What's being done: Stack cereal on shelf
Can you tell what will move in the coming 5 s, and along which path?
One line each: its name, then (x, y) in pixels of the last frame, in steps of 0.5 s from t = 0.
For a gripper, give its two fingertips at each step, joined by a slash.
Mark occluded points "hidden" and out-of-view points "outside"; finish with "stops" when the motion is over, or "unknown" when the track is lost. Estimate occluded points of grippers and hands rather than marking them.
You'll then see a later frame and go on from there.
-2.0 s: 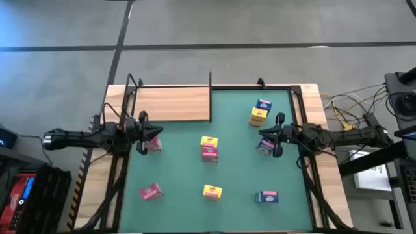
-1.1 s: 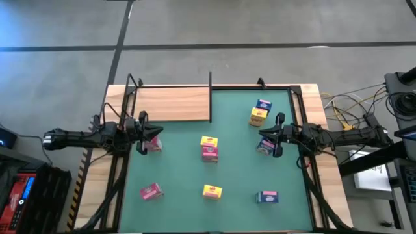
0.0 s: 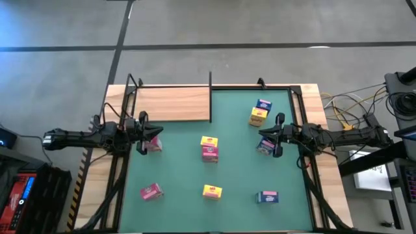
robot's left gripper: (164, 128)/(164, 128) (164, 128)/(164, 128) (164, 128)/(164, 128) (162, 125)/(162, 125) (159, 113)/(159, 113) (158, 111)/(158, 111) (158, 111)/(158, 111) (161, 116)/(161, 116) stops

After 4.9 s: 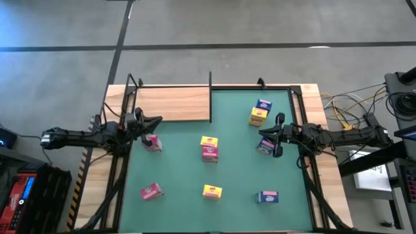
pink cereal box: (152, 144) (152, 144) (152, 144) (152, 144) (152, 144) (152, 144) (152, 144) (152, 144) (152, 144) (152, 143) (154, 135)
robot's left gripper: (163, 118)/(163, 118) (165, 121)/(166, 122) (165, 126)/(166, 131) (162, 133)/(163, 138) (155, 138)/(157, 143) (154, 136)/(157, 146) (153, 136)/(157, 149) (149, 132)/(153, 146) (150, 133)/(153, 146) (152, 136)/(154, 145) (155, 133)/(156, 137)

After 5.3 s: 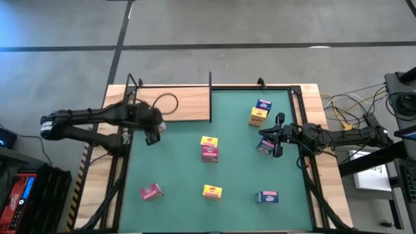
pink cereal box: (156, 124) (153, 106) (152, 100) (151, 97) (150, 95) stops
robot's left gripper: (155, 121)/(157, 126) (152, 103)/(154, 108) (153, 98)/(155, 102) (152, 92)/(155, 98) (150, 90)/(153, 97) (150, 87)/(152, 96) (150, 84)/(153, 92) (149, 82)/(153, 91) (156, 96)/(160, 104) (154, 92)/(160, 98) (150, 93)/(156, 99)

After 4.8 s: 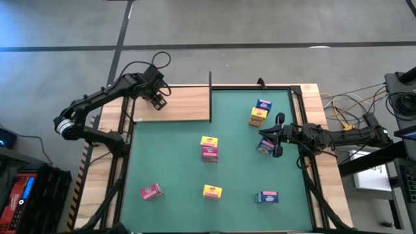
pink cereal box: (152, 192) (152, 192) (152, 192) (152, 192) (152, 192) (152, 192) (153, 193) (153, 193) (155, 187) (157, 179) hidden
robot's left gripper: (152, 91)/(158, 97) (151, 101)/(156, 108) (156, 125)/(161, 133) (150, 153)/(155, 161) (151, 162)/(157, 171) (155, 174)/(162, 187) (147, 185)/(155, 199) (148, 184)/(154, 197) (152, 183)/(156, 190) (159, 160)/(163, 168) (157, 135)/(161, 142)

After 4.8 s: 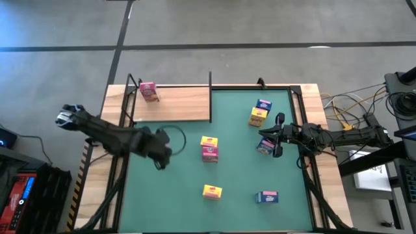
pink cereal box: hidden (156, 126) (152, 119) (148, 111) (147, 110) (147, 109) (146, 109) (147, 109) (148, 108) (150, 108) (151, 105)
robot's left gripper: (158, 145)/(162, 151) (154, 122)/(159, 127) (149, 108)/(154, 113) (144, 108)/(151, 109) (143, 107)/(150, 106) (142, 107)/(149, 106) (142, 106)/(149, 105) (142, 107)/(149, 104) (142, 108)/(148, 104) (144, 107)/(149, 101) (144, 107)/(149, 100)

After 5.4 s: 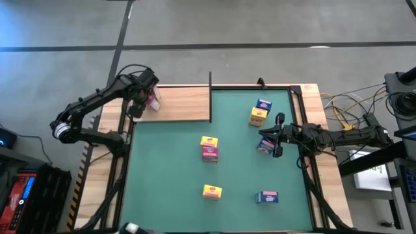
robot's left gripper: (145, 104)/(148, 96) (144, 104)/(147, 93) (146, 103)/(148, 91) (143, 102)/(146, 89) (145, 91)/(150, 80) (151, 97)/(161, 91) (143, 111)/(156, 109) (139, 113)/(150, 108) (140, 111)/(152, 106) (141, 109)/(152, 103) (145, 114)/(157, 110)

